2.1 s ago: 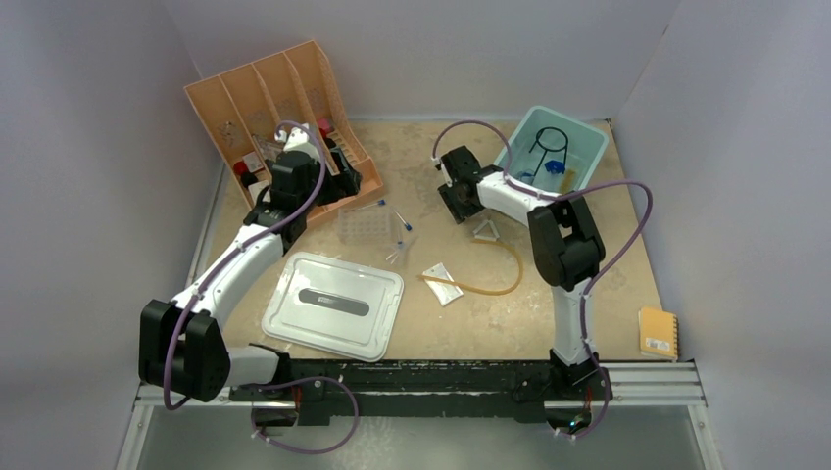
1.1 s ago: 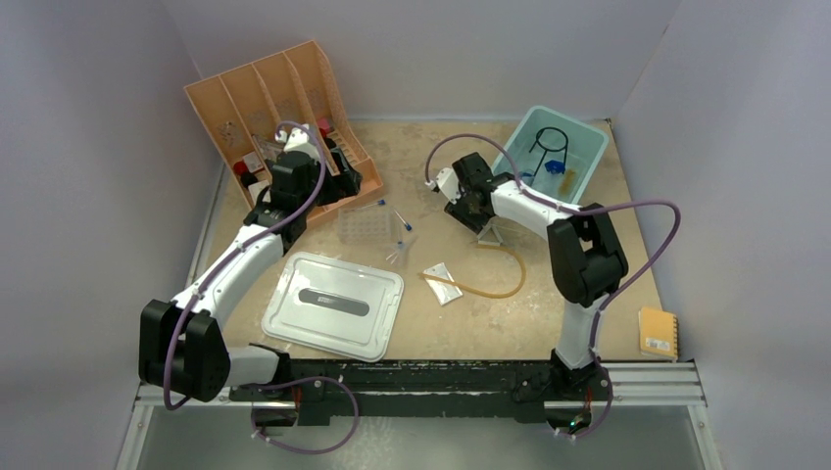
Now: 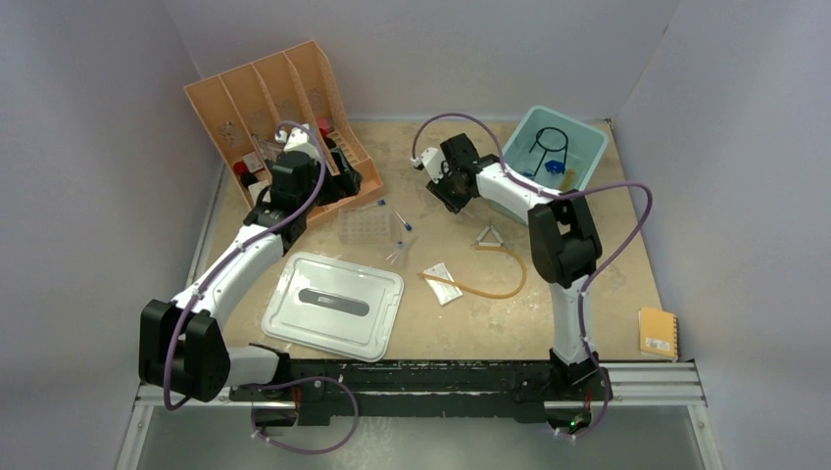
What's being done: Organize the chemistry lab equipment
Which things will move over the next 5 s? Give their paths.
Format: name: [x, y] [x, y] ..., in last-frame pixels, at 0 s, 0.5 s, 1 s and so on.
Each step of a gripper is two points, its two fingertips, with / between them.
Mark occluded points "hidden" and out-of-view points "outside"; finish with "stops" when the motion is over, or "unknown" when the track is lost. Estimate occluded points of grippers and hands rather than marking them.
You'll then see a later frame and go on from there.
thin clear pipette: [464, 223] [464, 223] [464, 223] [463, 221] [454, 171] hidden hidden hidden hidden hidden hidden
robot's right gripper: [450, 208]/[456, 201] [437, 208]/[447, 198] [449, 224]/[464, 211] [457, 217]/[460, 214] [447, 188]/[447, 188] [518, 130]/[518, 130] [566, 162]/[566, 162] [560, 184]/[560, 184] [558, 191]/[560, 192] [556, 181]/[568, 185] [513, 138]/[532, 137]

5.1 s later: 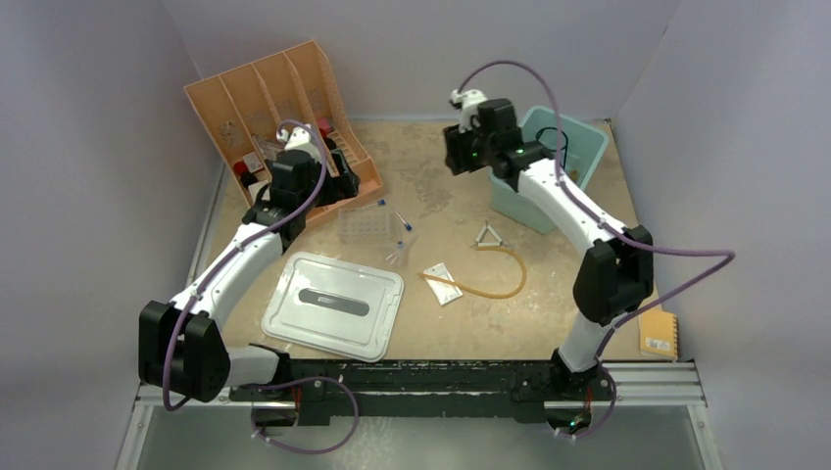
clear plastic funnel: [401, 248] [401, 248] [401, 248] [401, 248] [401, 248] [401, 248] [397, 253] [419, 212] [428, 185] [445, 166] [466, 148]
robot's left gripper: [326, 185]/[358, 178] [328, 186]/[359, 178] [328, 187]/[360, 179] [340, 212]/[369, 204] [376, 238]/[397, 228] [388, 253]/[397, 247] [393, 250]/[394, 249] [399, 209]/[401, 208] [416, 171]/[417, 170] [417, 170]/[418, 169] [405, 180]/[418, 167]
robot's right gripper: [448, 161]/[465, 154] [421, 219]/[437, 216] [417, 226]/[434, 222] [409, 232]/[430, 226] [413, 238]/[430, 235] [413, 238]/[428, 238] [423, 225]/[441, 226] [440, 185]/[459, 195] [442, 170]/[450, 177] [448, 169]/[449, 169] [465, 153]/[465, 153]

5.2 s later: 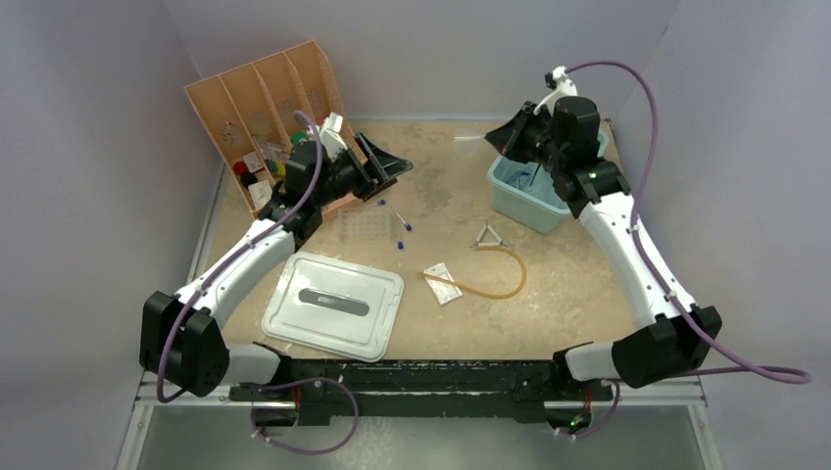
clear plastic funnel: [474, 142] [507, 160] [526, 170] stops
amber rubber tubing: [493, 278] [493, 278] [493, 278] [493, 278] [493, 278] [493, 278] [493, 278] [493, 278] [493, 277] [491, 247] [498, 154]
robot's left gripper: [396, 177]/[410, 164] [366, 172]/[391, 164] [358, 181]/[385, 176] [357, 182]/[384, 177] [358, 182]/[384, 178] [357, 182]/[384, 178] stops
robot's right gripper: [491, 136]/[491, 136] [536, 163]/[536, 163] [523, 161]/[523, 161] [528, 156]/[528, 156] [521, 161]/[531, 162] [527, 147]/[544, 150] [503, 228]/[524, 232] [518, 277]/[529, 281] [516, 285]/[520, 287] [512, 246]/[512, 246] [512, 139]/[512, 139]

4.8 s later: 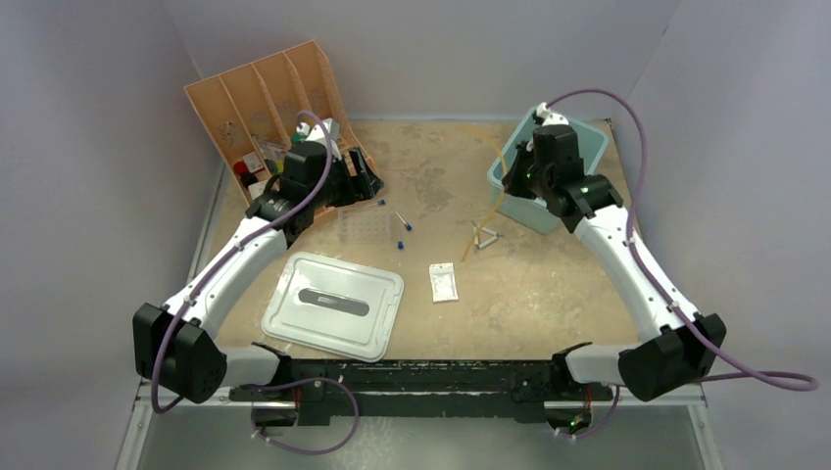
amber rubber tubing: [492, 197] [516, 131] [557, 100] [542, 154] [547, 164] [547, 170] [547, 171] [547, 183] stops
robot's right gripper: [506, 179]/[506, 179] [541, 95]/[541, 95] [571, 93]/[571, 93] [555, 148]/[555, 148] [564, 168]/[564, 168] [564, 180]/[564, 180] [570, 179]/[570, 179] [562, 173]/[574, 174] [532, 149]/[549, 149] [465, 217]/[486, 204] [469, 230]/[479, 227]

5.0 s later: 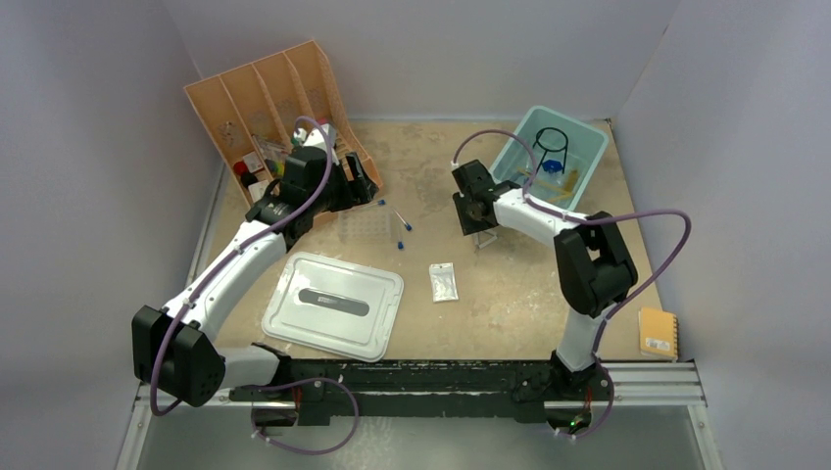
clay triangle: [484, 236] [483, 236] [476, 233] [456, 145] [534, 138] [539, 169] [539, 173] [537, 178] stops
robot's left gripper: [349, 193]/[376, 187] [349, 193]/[376, 187] [348, 192]/[374, 186] [345, 192]/[372, 185] [352, 184]/[379, 177] [361, 175]/[387, 169] [359, 178]/[386, 173] [359, 180]/[386, 175] [359, 181]/[386, 176] [359, 180]/[386, 175] [351, 187]/[377, 180]
robot's right gripper: [469, 230]/[478, 227] [471, 238]/[478, 237] [469, 237]/[469, 237] [450, 162]/[450, 162] [529, 127]/[529, 127] [539, 164]/[539, 164] [546, 170]/[546, 170] [530, 175]/[530, 175] [520, 173]/[527, 174] [515, 149]/[530, 151] [446, 187]/[472, 181]

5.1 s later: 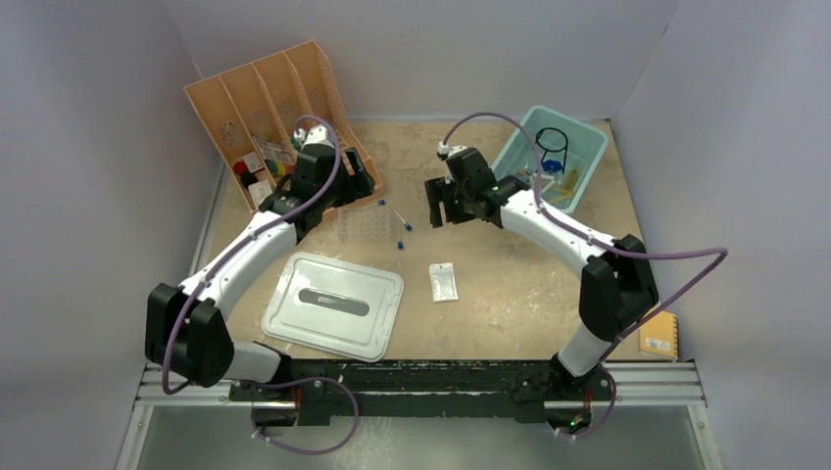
small white packet: [443, 282] [443, 282] [443, 282] [445, 284] [441, 264] [460, 197] [513, 179] [534, 172] [529, 174] stops
robot's left gripper: [345, 190]/[373, 181] [342, 195]/[371, 183] [341, 192]/[369, 181] [341, 193]/[370, 181] [345, 206]/[373, 196] [361, 201]/[386, 193] [359, 201]/[385, 193] [355, 203]/[381, 195] [349, 205]/[376, 196] [338, 205]/[363, 195] [308, 203]/[333, 188]
robot's right gripper: [433, 220]/[460, 213] [430, 275]/[457, 268] [440, 280]/[457, 277] [446, 278]/[448, 278] [441, 261]/[441, 261] [471, 168]/[471, 168] [552, 156]/[552, 156] [533, 169]/[533, 169] [526, 158]/[536, 162] [505, 136]/[518, 138] [409, 221]/[424, 217]

